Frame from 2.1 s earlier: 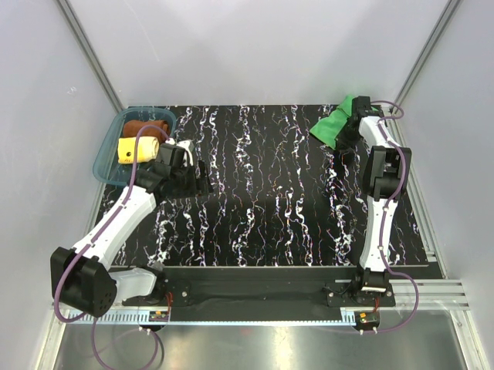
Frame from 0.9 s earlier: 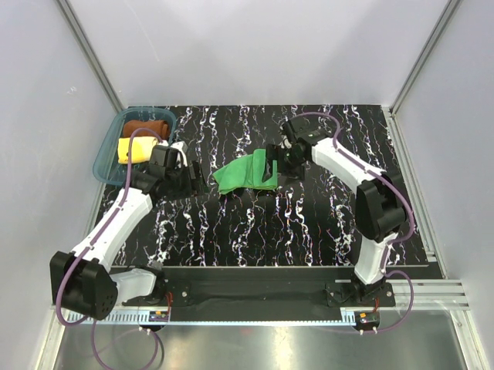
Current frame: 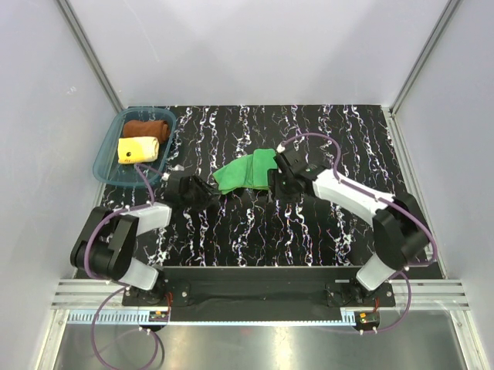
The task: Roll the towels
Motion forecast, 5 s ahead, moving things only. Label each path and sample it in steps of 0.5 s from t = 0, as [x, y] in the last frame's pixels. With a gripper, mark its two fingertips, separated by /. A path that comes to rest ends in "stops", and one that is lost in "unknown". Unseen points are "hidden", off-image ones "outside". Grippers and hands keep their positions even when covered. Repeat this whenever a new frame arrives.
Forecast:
green towel: [249, 171] [249, 171] [249, 171] [249, 171] [249, 171] [249, 171] [249, 171] [249, 171] [249, 171] [248, 171] [227, 159]
robot's left gripper: [214, 200]/[220, 192] [219, 194]/[220, 187] [219, 188]/[220, 181] [222, 187]/[222, 182] [226, 182]/[226, 182] [214, 165]/[221, 154] [215, 191]/[223, 178] [220, 192]/[226, 180] [223, 188]/[225, 183] [224, 187]/[224, 187] [206, 106]/[206, 106]
robot's right gripper: [267, 201]/[283, 202] [270, 206]/[284, 207] [271, 209]/[285, 210] [271, 210]/[285, 210] [272, 212]/[285, 213] [271, 212]/[285, 213] [270, 216]/[290, 217] [270, 216]/[290, 217] [270, 217]/[290, 217] [271, 217]/[290, 217] [271, 200]/[290, 201]

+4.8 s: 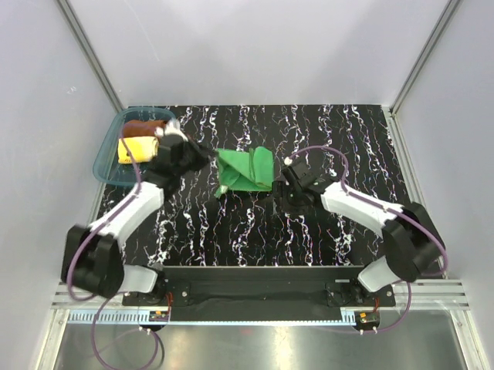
green towel: [245, 170] [188, 136] [202, 143] [217, 151] [219, 153] [222, 155] [223, 152] [223, 153] [238, 165] [256, 161] [266, 181]
robot's left gripper: [216, 152]/[216, 152] [195, 64]/[195, 64] [206, 92]/[206, 92] [206, 86]/[206, 86] [208, 89]/[208, 89] [212, 95]/[212, 95] [212, 93]/[212, 93] [207, 89]/[207, 89] [196, 92]/[196, 92] [204, 94]/[204, 94] [186, 185]/[191, 185]
robot's right gripper: [272, 213]/[291, 214] [270, 183]/[291, 182] [237, 199]/[257, 193] [239, 205]/[259, 200] [209, 219]/[227, 213] [210, 208]/[226, 206] [224, 205]/[234, 204] [243, 203]/[243, 203] [280, 185]/[280, 185] [323, 134]/[323, 134] [338, 175]/[343, 175]

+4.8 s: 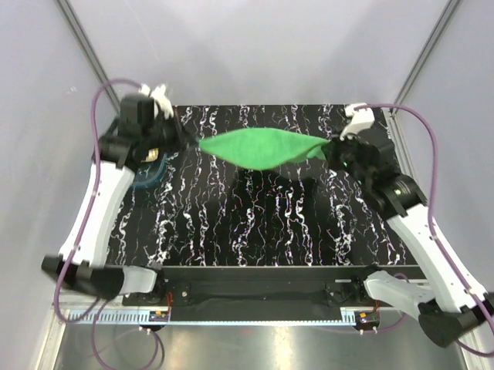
green towel: [262, 147] [270, 207] [273, 216] [274, 220] [274, 220] [274, 220] [269, 215] [261, 209] stops
robot's left gripper: [196, 142]/[196, 142] [174, 204]/[201, 202] [177, 209]/[197, 200] [188, 207]/[202, 198] [198, 201]/[212, 191] [214, 207]/[214, 207] [191, 174]/[197, 172] [169, 206]/[193, 197] [184, 226]/[197, 218] [193, 221]/[193, 221] [185, 226]/[185, 226]
robot's right gripper: [323, 146]/[323, 146] [335, 176]/[366, 184] [312, 179]/[340, 186] [310, 179]/[337, 185] [312, 181]/[339, 187] [313, 182]/[340, 189] [313, 184]/[341, 190] [313, 188]/[340, 193] [311, 179]/[336, 186] [309, 177]/[334, 184] [308, 185]/[321, 190]

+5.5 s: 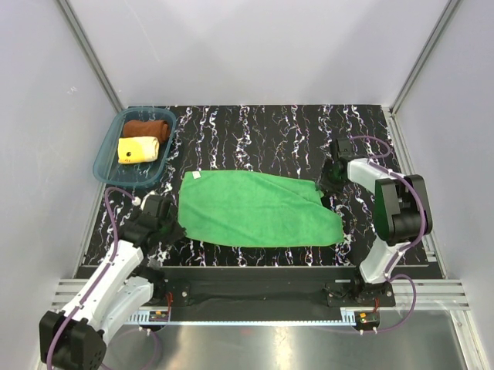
robot's left gripper: [185, 233]/[185, 233] [185, 233]/[185, 233] [186, 233]/[186, 233] [186, 233]/[186, 233] [186, 232]/[186, 232] [188, 231]/[188, 231] [188, 230]/[188, 230] [190, 231]/[190, 231] [191, 229]/[191, 229] stops
robot's right gripper: [318, 189]/[328, 194] [323, 189]/[332, 194] [320, 191]/[327, 195] [321, 192]/[321, 192] [333, 176]/[333, 176] [334, 165]/[334, 165] [330, 157]/[346, 164] [340, 163]/[358, 172] [332, 213]/[341, 222] [336, 224]/[347, 234] [337, 228]/[345, 235]

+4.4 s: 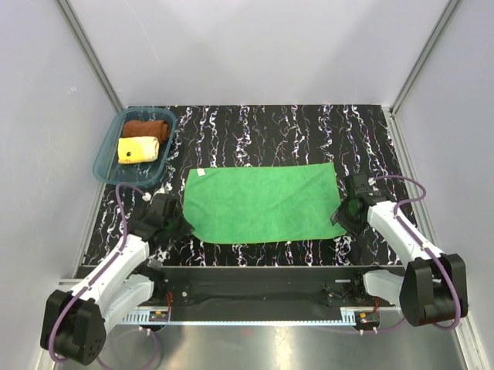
green towel: [263, 204] [263, 204] [263, 204] [263, 204] [263, 204] [263, 200] [263, 193] [264, 187] stops
robot's left gripper: [194, 229]/[194, 229] [195, 231]/[195, 231] [194, 229]/[194, 229] [194, 229]/[194, 229] [194, 227]/[194, 227] [191, 221]/[191, 221] [190, 204]/[190, 204] [188, 184]/[188, 184] [190, 174]/[195, 171] [175, 170]/[194, 155] [183, 220]/[201, 206]
robot's right gripper: [334, 224]/[345, 233] [337, 226]/[345, 233] [338, 231]/[344, 237] [337, 232]/[341, 236] [338, 234]/[338, 234] [340, 226]/[340, 226] [339, 195]/[339, 195] [336, 171]/[336, 171] [327, 156]/[341, 166] [326, 154]/[346, 166] [336, 180]/[355, 193]

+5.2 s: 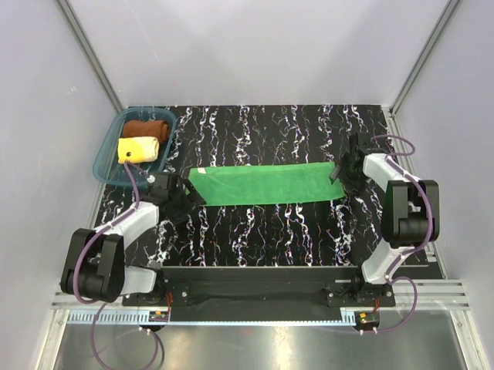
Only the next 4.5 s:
green towel: [265, 184] [266, 183] [266, 180] [261, 177] [253, 179] [250, 182] [250, 182] [250, 182] [250, 182] [250, 188]
robot's left gripper: [189, 217]/[206, 203] [201, 201]/[202, 200] [207, 166]/[207, 166] [227, 140]/[227, 140] [234, 141]/[237, 140] [214, 135]/[227, 129] [201, 124]/[217, 118] [208, 188]/[225, 184] [192, 190]/[211, 187] [188, 196]/[208, 193]
robot's right gripper: [334, 183]/[350, 194] [336, 190]/[338, 192] [326, 205]/[327, 206] [291, 225]/[292, 226] [249, 231]/[249, 231] [230, 234]/[249, 240] [247, 232]/[267, 235] [268, 217]/[283, 218] [256, 217]/[270, 218] [267, 229]/[268, 229]

